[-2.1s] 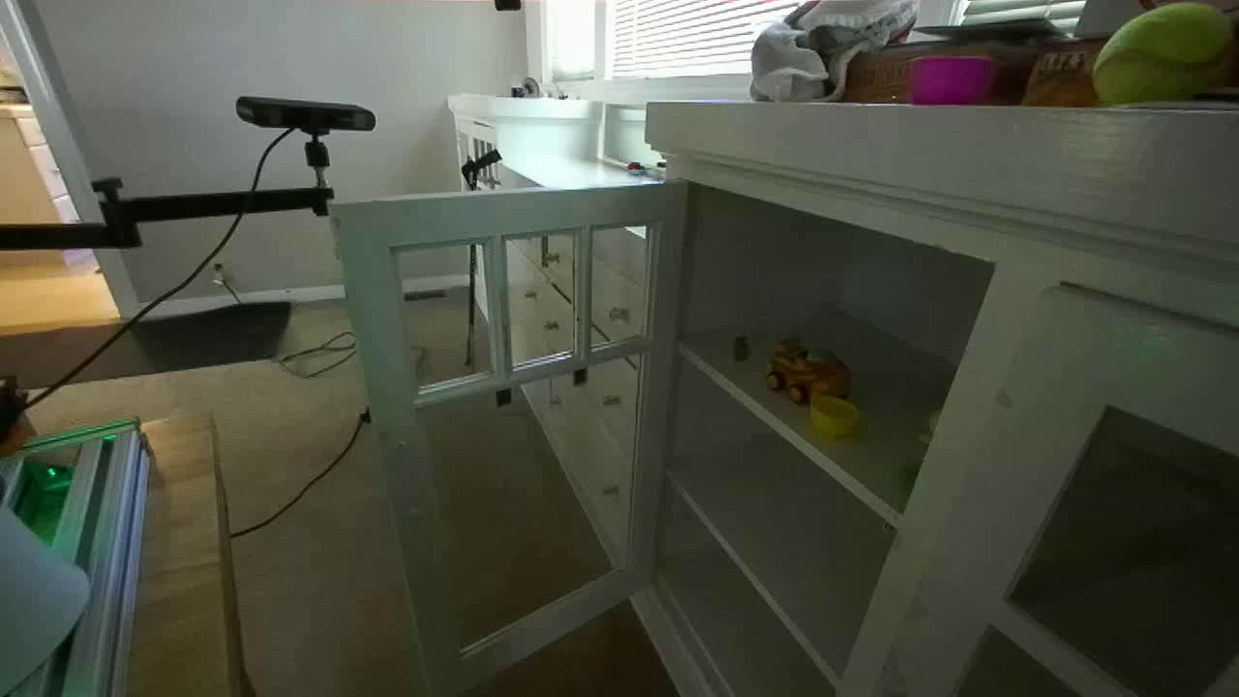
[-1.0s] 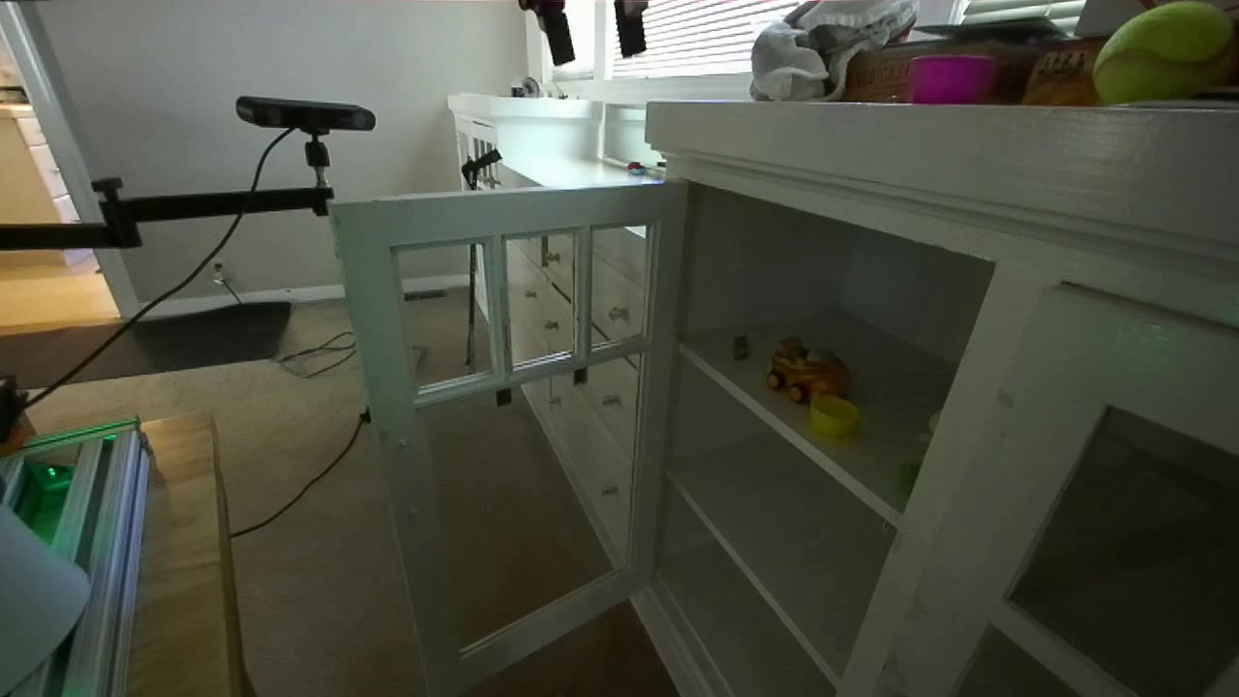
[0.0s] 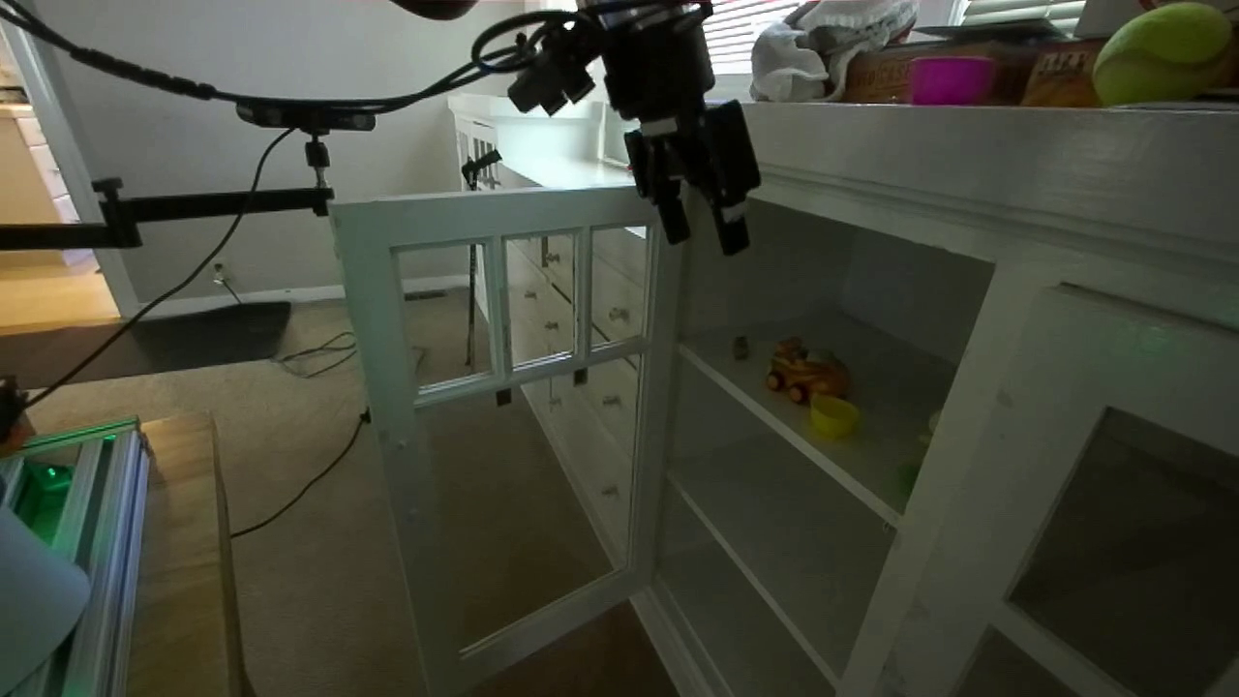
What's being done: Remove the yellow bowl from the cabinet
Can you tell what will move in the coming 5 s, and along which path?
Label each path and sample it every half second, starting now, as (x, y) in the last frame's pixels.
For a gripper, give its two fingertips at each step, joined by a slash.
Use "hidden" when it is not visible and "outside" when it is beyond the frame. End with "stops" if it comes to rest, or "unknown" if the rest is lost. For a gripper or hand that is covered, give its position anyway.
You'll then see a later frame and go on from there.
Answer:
gripper: (736, 251)/(684, 242) (713, 333)/(667, 312) (730, 367)/(678, 339) (792, 354)/(731, 326) (793, 355)/(732, 326) (797, 383)/(736, 352) (796, 405)/(738, 374) (812, 415)/(757, 385) (833, 410)/(779, 381) (850, 412)/(794, 384) (860, 422)/(803, 394)

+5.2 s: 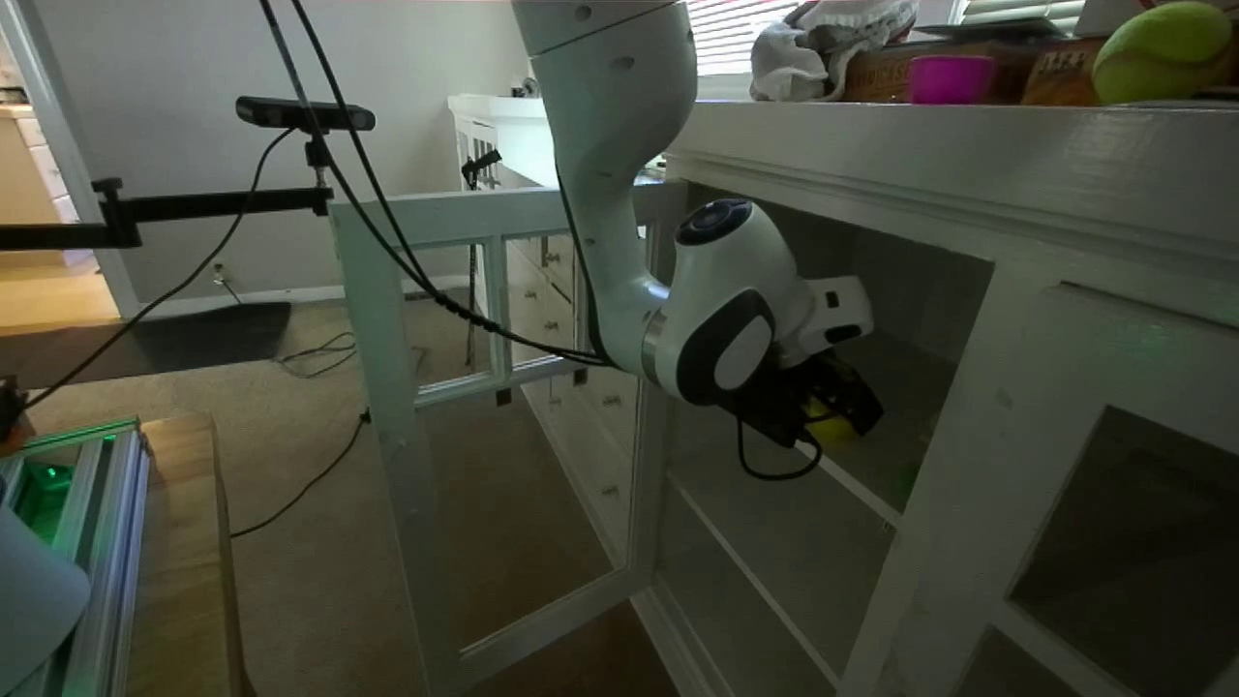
yellow bowl: (831, 420) (829, 420) (832, 419) (817, 413) (792, 404) (767, 396) (709, 380) (640, 304) (652, 193) (716, 118) (788, 48)
gripper: (860, 426)/(803, 398) (854, 424)/(799, 395) (857, 419)/(816, 398) (859, 415)/(823, 398) (860, 406)/(823, 389) (814, 391)/(777, 372) (732, 386)/(698, 365) (666, 300)/(630, 287) (668, 190)/(632, 183) (762, 59)/(720, 58) (825, 19)/(779, 21)

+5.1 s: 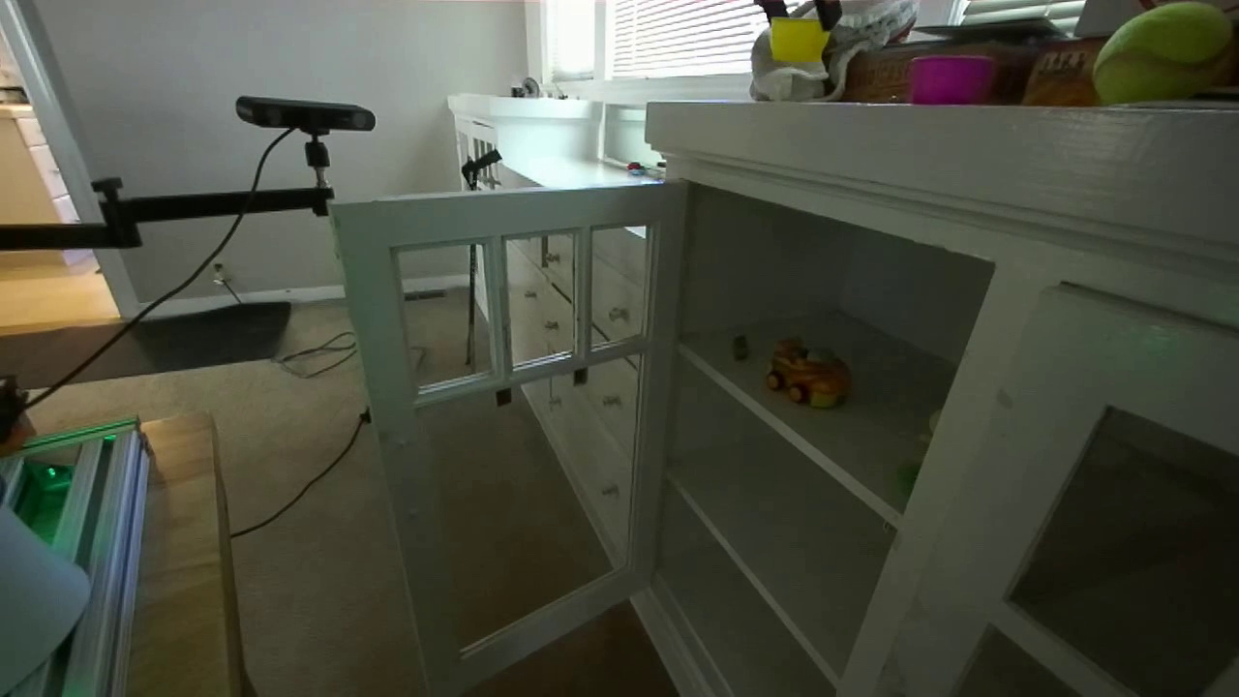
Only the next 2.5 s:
yellow bowl: (798, 39) (818, 55) (839, 71) (856, 83) stops
gripper: (832, 22)/(786, 24) (865, 60)/(820, 59) (888, 67)/(832, 66) (891, 44)/(817, 46) outside/(781, 7) outside/(714, 4)

